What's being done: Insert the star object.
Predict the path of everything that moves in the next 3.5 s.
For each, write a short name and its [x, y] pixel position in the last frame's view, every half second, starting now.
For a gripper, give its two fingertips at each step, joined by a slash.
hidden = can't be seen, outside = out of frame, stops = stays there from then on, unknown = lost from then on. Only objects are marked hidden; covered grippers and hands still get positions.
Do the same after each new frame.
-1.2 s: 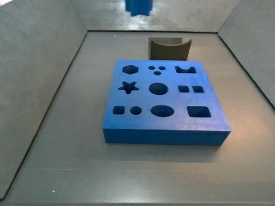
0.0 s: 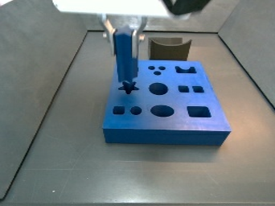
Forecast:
blue star peg: [126, 55] [126, 63] [126, 67] [126, 68] [127, 67] [129, 66] [127, 69] [125, 81]
robot gripper: [113, 55]/[135, 57] [113, 63]/[134, 66] [113, 66]/[132, 71] [113, 65]/[129, 72] [114, 65]/[130, 72] [116, 64]/[131, 71] [114, 66]/[130, 73] [113, 77]/[127, 85]

